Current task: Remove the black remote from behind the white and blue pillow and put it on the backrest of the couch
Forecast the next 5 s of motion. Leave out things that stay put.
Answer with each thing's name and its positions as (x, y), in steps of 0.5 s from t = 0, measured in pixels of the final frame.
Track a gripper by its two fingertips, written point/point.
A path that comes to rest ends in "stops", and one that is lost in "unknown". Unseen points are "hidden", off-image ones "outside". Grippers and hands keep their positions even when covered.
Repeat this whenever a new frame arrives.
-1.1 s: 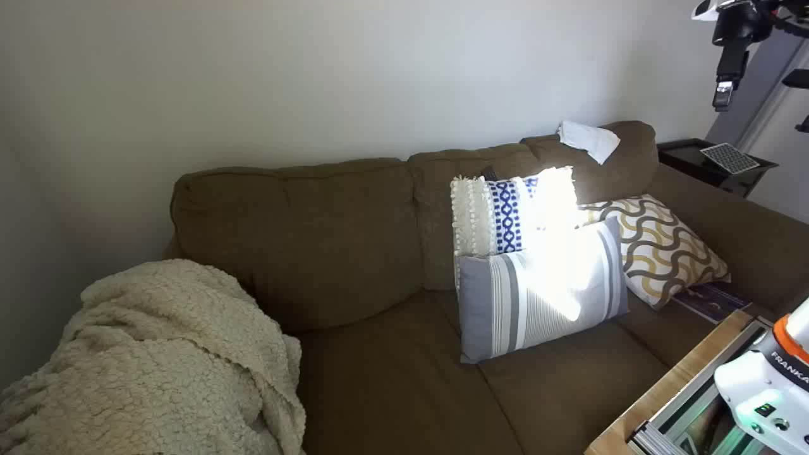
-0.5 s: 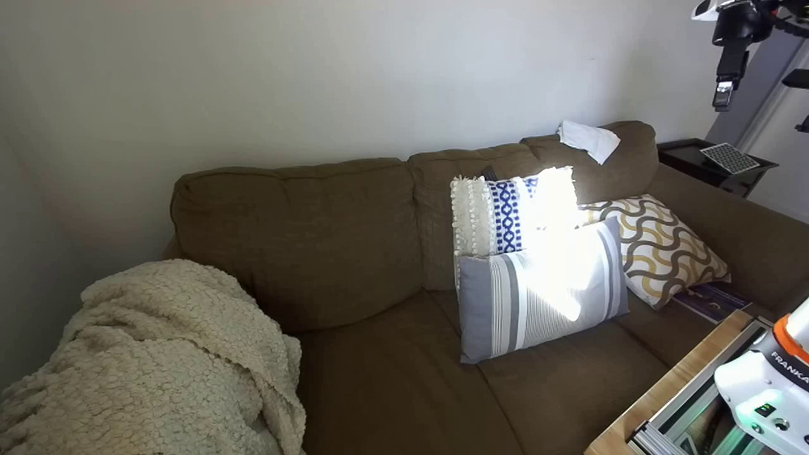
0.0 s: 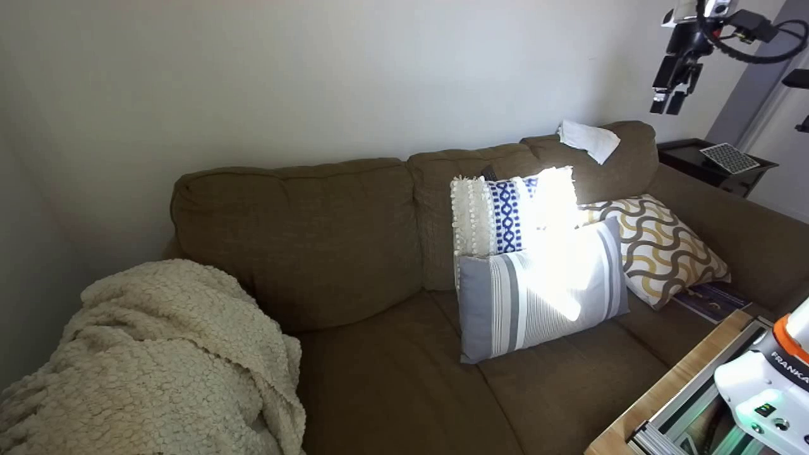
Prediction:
gripper: (672, 115)/(657, 115) (597, 113)/(577, 115) (558, 130)/(537, 132) (551, 135)/(531, 137) (527, 152)/(510, 158) (519, 154)/(505, 166) (513, 159)/(498, 172) (499, 162)/(484, 174) (496, 172)/(482, 183) (492, 179)/(484, 185) (494, 161)/(486, 167)

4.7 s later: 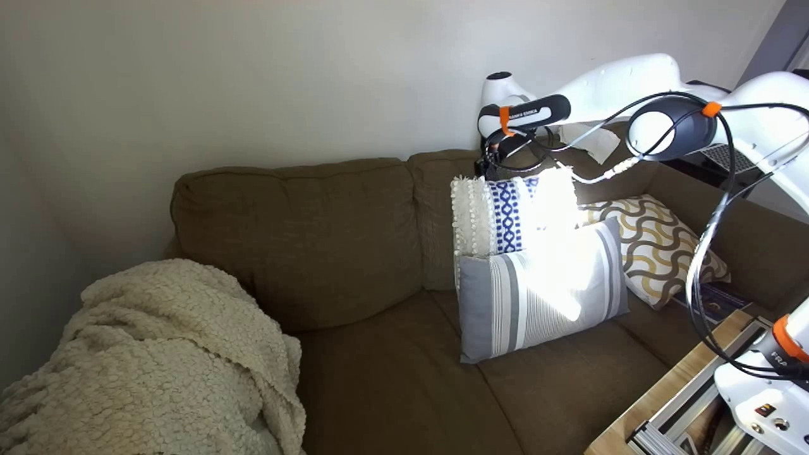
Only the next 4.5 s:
black remote: (496, 183) (498, 168) (500, 153) (496, 142) (480, 140) hidden (475, 154) stops
gripper: (493, 175)/(485, 181) (496, 147)/(489, 154) (496, 142)/(490, 150) (488, 125)/(485, 135) (474, 129)/(474, 141) (476, 136)/(477, 148) (477, 135)/(478, 151) (478, 130)/(479, 152) (483, 110)/(477, 130) (491, 108)/(478, 123)

